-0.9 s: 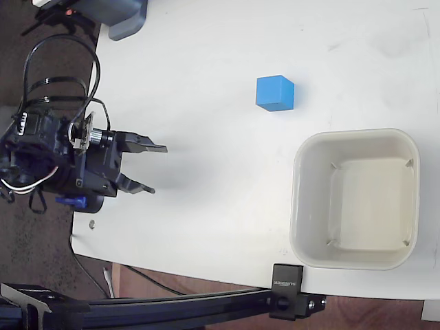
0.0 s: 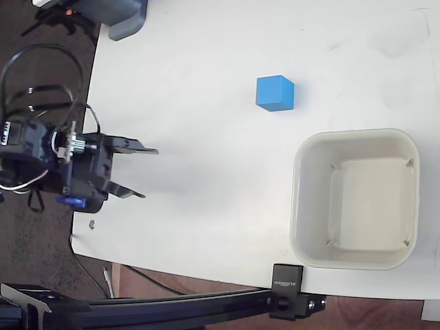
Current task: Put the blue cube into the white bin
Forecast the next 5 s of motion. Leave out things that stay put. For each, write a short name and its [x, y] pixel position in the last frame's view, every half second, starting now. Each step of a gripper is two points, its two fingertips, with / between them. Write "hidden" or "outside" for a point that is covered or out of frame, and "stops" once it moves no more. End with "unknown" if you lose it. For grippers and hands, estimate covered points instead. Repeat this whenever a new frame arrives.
blue cube: [275, 93] [275, 93] [275, 93] [275, 93] [275, 93] [275, 93] [275, 96] [270, 120] [278, 148] [339, 190] [358, 197]
black robot gripper: [157, 152]/[144, 197] [202, 112]/[190, 158] [247, 73]/[237, 119] [272, 60]/[263, 105] [279, 67]/[270, 111] [280, 70]/[274, 113] [281, 78]/[279, 111] [277, 98]/[275, 141] [283, 122]/[281, 173] [331, 159]/[327, 218] [278, 160]/[265, 224]

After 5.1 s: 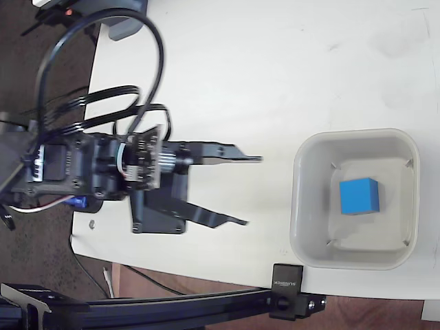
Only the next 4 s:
black robot gripper: [262, 159]/[247, 223] [168, 146]/[157, 190] stops

